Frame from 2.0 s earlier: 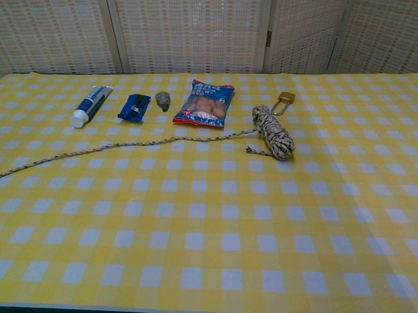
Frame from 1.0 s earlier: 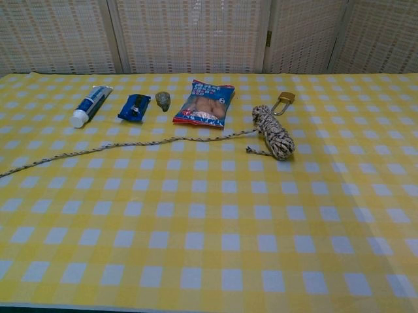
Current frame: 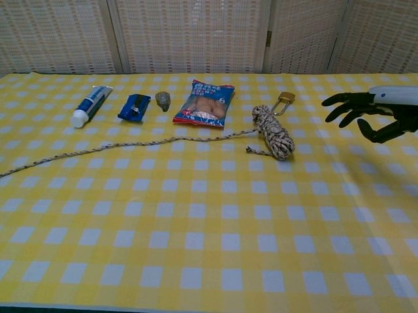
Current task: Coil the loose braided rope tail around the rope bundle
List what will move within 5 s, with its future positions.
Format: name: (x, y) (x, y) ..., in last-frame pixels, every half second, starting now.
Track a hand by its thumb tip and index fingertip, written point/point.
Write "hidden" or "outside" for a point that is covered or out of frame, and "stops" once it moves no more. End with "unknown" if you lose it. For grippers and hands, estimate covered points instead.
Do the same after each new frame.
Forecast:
braided rope bundle with tail: (260, 134) (259, 134) (255, 137) (255, 137) (255, 137) (255, 137) (258, 140) (260, 140) (263, 138) (278, 128) (275, 132)
left robot hand: outside outside outside outside outside outside outside outside outside (22, 142)/(43, 107) (50, 150)/(60, 130)
right robot hand: (359, 120)/(326, 121) (311, 140)/(283, 140) (268, 140)/(238, 140) (295, 130)/(265, 98) (298, 130)/(262, 98) (290, 143)/(260, 118) (290, 145)/(268, 127) (283, 141)/(269, 126) (285, 137)/(274, 121) (301, 130)/(291, 113) (298, 135)/(289, 117)

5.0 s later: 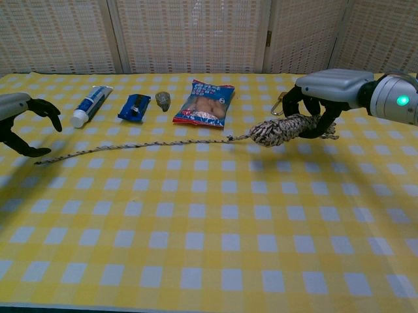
braided rope bundle with tail: (275, 132) (273, 134) (272, 136) (273, 137) (272, 136) (270, 131) (237, 133) (201, 138) (177, 129) (165, 115) (153, 132)
left robot hand: (50, 150)/(60, 130) (56, 157)/(63, 142) (60, 162)/(65, 150) (61, 162)/(64, 154) (61, 157)/(62, 152) (60, 147)/(61, 143) (69, 85)/(71, 81) (107, 19)/(110, 14) (116, 1)/(121, 0) (91, 3)/(95, 0) (123, 0)/(129, 0)
right robot hand: (298, 135)/(289, 117) (296, 137)/(286, 119) (295, 138)/(285, 121) (295, 140)/(285, 122) (295, 140)/(285, 122) (294, 135)/(284, 116) (263, 144)/(252, 122) (222, 153)/(216, 131) (192, 147)/(193, 123) (180, 133)/(184, 109) (161, 151)/(166, 126)

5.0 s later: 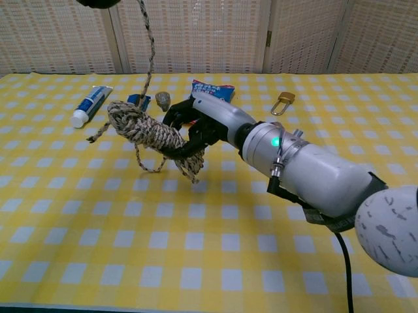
braided rope bundle with tail: (153, 132) (158, 98) (208, 51) (237, 34) (234, 39) (202, 71) (170, 115) (150, 129) (155, 117) (180, 76) (206, 38)
left robot hand: (123, 0)/(129, 0) (144, 4)/(148, 0) (85, 59)/(88, 53) (46, 103)/(49, 99) (43, 107)/(45, 101) (61, 84)/(63, 79) (106, 46)/(109, 42) (144, 33)/(148, 28) (150, 49)/(155, 44) (124, 64)/(129, 57) (87, 72)/(90, 66)
right robot hand: (161, 151)/(166, 126) (155, 111)/(168, 91) (204, 58)/(221, 42) (236, 37)/(253, 17) (233, 47)/(251, 18) (211, 93)/(219, 50) (182, 134)/(184, 98) (156, 149)/(164, 120) (154, 131)/(166, 111) (175, 85)/(193, 73) (202, 42)/(221, 32)

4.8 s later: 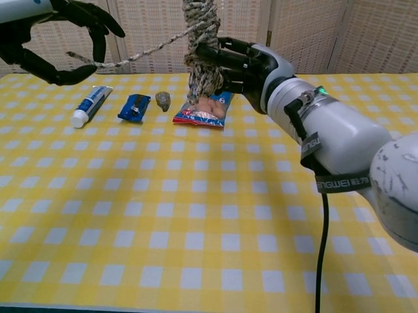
braided rope bundle with tail: (201, 45) (214, 28) (206, 27) (167, 59) (143, 101) (141, 123) (142, 119) (151, 98) (167, 74) (184, 60) (187, 49)
left robot hand: (95, 67)/(99, 61) (73, 79)/(76, 73) (71, 83)/(74, 77) (98, 77)/(103, 70) (125, 64)/(130, 57) (145, 50)/(149, 45) (158, 53)/(163, 49) (161, 59)/(165, 55) (154, 59)/(158, 55) (144, 52)/(149, 47) (138, 61)/(143, 57)
right robot hand: (196, 50)/(215, 42) (211, 31)/(230, 17) (206, 34)/(223, 8) (178, 75)/(185, 37) (164, 118)/(163, 82) (157, 138)/(158, 107) (150, 133)/(158, 107) (149, 111)/(166, 92) (161, 85)/(183, 73) (180, 70)/(202, 64) (184, 59)/(205, 49)

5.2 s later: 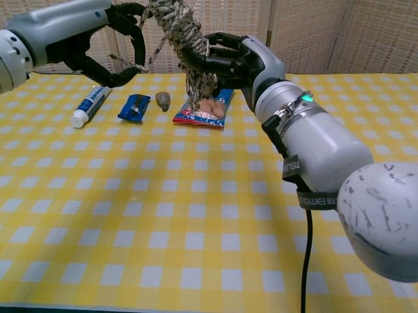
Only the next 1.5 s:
braided rope bundle with tail: (186, 44) (187, 39) (203, 39) (216, 45)
left robot hand: (136, 70)/(140, 65) (122, 79)/(132, 70) (79, 94)/(100, 57) (22, 96)/(39, 62)
right robot hand: (183, 53)/(203, 39) (185, 48)/(203, 31) (203, 48)/(218, 25) (221, 56)/(232, 31)

